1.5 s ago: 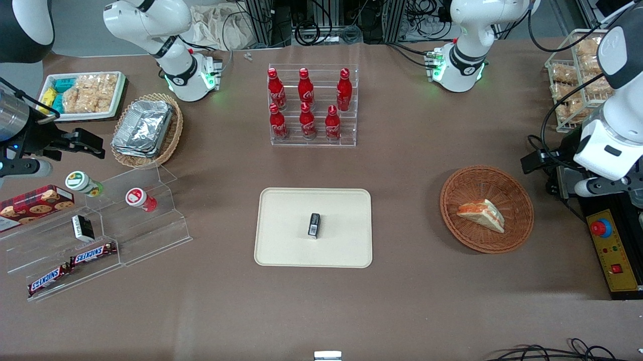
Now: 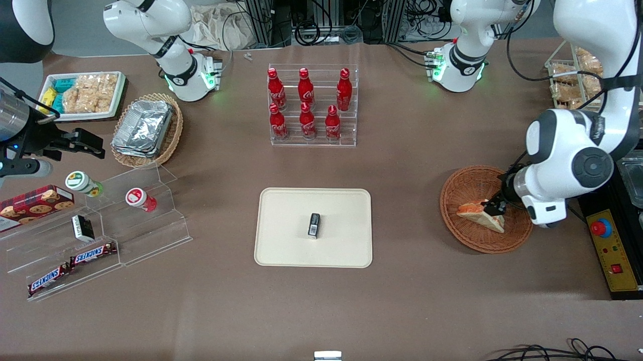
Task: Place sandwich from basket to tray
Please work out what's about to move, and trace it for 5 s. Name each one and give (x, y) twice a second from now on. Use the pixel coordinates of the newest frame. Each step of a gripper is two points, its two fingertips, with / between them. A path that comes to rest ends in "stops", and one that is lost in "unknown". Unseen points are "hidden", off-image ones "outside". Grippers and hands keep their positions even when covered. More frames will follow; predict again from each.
triangular wrapped sandwich: (483, 214) (483, 214) (483, 214) (484, 213) (487, 212) (511, 211) (491, 204) hidden hidden hidden hidden
right gripper: (489, 201)/(487, 212) (490, 203)/(485, 215) (490, 206)/(483, 219) (492, 207)/(483, 221) (495, 207)/(488, 220) (519, 206)/(513, 219) (490, 197)/(499, 210) (440, 207)/(453, 216) (384, 221)/(398, 226) (347, 230)/(363, 232) (349, 231)/(367, 234)

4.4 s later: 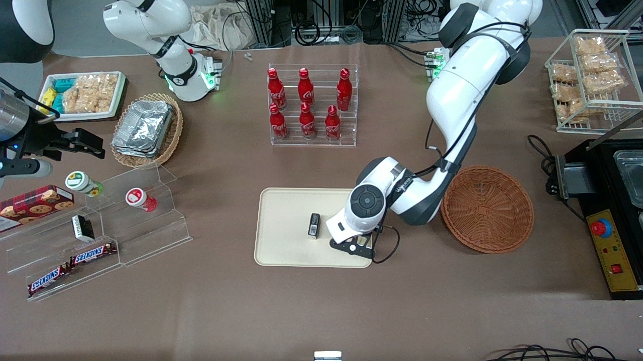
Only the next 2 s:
right gripper: (348, 230)/(363, 232) (347, 231)/(365, 233) (358, 235)/(378, 239) (421, 204)/(442, 210) (485, 172)/(507, 182)

